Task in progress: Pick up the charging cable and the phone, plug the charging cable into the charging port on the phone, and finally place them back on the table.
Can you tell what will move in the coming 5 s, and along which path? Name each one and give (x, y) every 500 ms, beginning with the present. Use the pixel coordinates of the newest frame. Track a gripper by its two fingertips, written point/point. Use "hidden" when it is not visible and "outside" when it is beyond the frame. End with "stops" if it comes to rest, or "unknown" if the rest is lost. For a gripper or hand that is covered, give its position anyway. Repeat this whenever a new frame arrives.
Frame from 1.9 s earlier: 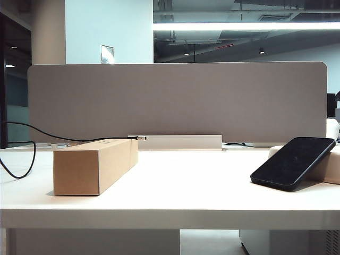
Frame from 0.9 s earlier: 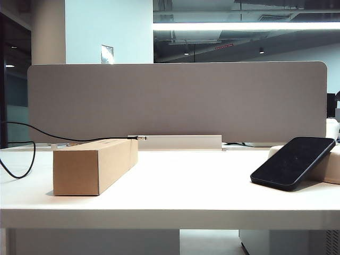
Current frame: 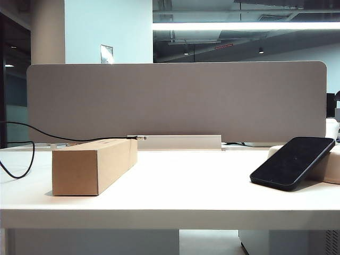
black smartphone: (293, 163) (293, 163) (293, 163) (293, 163) (293, 163) (293, 163) (293, 163) (286, 159) (278, 156) (276, 74) (283, 45)
robot's left gripper: outside outside (37, 48)/(37, 48) (77, 64)/(77, 64) (92, 77)/(92, 77) (97, 75)/(97, 75) (103, 80)/(105, 80) (103, 80)/(105, 80) (107, 80)/(109, 81) (131, 96)/(133, 96) (128, 114)/(131, 117)
robot's right gripper: outside outside outside (327, 129)/outside (300, 139)/outside (289, 154)/(329, 183) (281, 154)/(314, 185) (287, 165)/(300, 179) (280, 162)/(281, 163) (271, 83)/(272, 85) (281, 43)/(282, 45)

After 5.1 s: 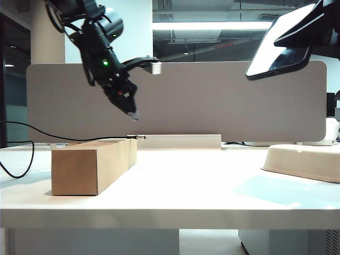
black smartphone: (284, 43) (284, 43) (284, 43) (285, 47) (286, 52) (287, 54) (288, 56) (286, 51) (280, 25) (266, 7) hidden
black charging cable: (47, 134) (47, 134) (47, 134) (47, 130) (47, 134) (47, 133) (48, 129) (58, 121) (65, 122) (66, 113) (66, 104)
robot's left gripper: (132, 114)/(135, 118) (140, 126)/(141, 136) (143, 136)/(145, 146) (139, 142)/(140, 147) (139, 142)/(140, 147) (142, 143)/(142, 147) (141, 143)/(141, 143) (166, 88)/(166, 88) (180, 48)/(180, 46) outside outside
robot's right gripper: (281, 46)/(282, 47) (279, 48)/(279, 49) (279, 47)/(280, 49) (280, 51)/(280, 53) (280, 55)/(281, 57) (281, 58)/(282, 60) (282, 60)/(283, 62) (281, 57)/(282, 58) (275, 27)/(276, 29) outside/(273, 1) outside

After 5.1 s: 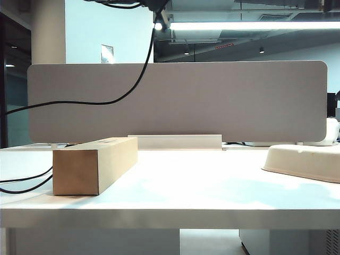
black charging cable: (66, 103) (66, 94) (69, 94) (74, 105) (76, 107) (78, 106) (78, 103) (81, 102) (83, 101) (87, 104) (99, 115)
robot's left gripper: outside outside outside outside outside outside outside outside outside outside (219, 35)/(223, 1)

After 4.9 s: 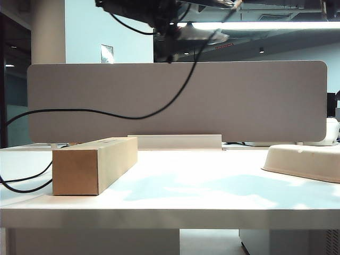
black smartphone: hidden (279, 38) (285, 121) (296, 151) (306, 158) (311, 161) (317, 164) stops
black charging cable: (97, 112) (116, 139) (126, 151) (133, 158) (133, 161) (131, 162) (134, 160) stops
beige paper tray: (307, 163) (307, 163) (307, 163) (307, 163) (308, 163) (311, 163) (318, 164) stops
robot's left gripper: (225, 30)/outside (168, 50)/(172, 27) (132, 27)/(132, 27) (133, 27)/(133, 26) (133, 27)/(133, 26) (132, 25)/(132, 24) (132, 25)/(132, 24) (126, 18)/(126, 18) outside (59, 17)/(59, 16) (28, 24)/(29, 24)
robot's right gripper: outside (283, 41)/(285, 43) (291, 134)/(293, 136) (308, 148)/(310, 150) (309, 156)/(324, 167) (319, 161)/outside (331, 135)/outside outside outside outside outside

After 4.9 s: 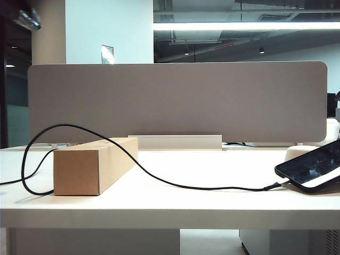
robot's left gripper: (34, 25)/(34, 25) (16, 21)/(16, 21) outside outside outside outside outside outside outside outside outside

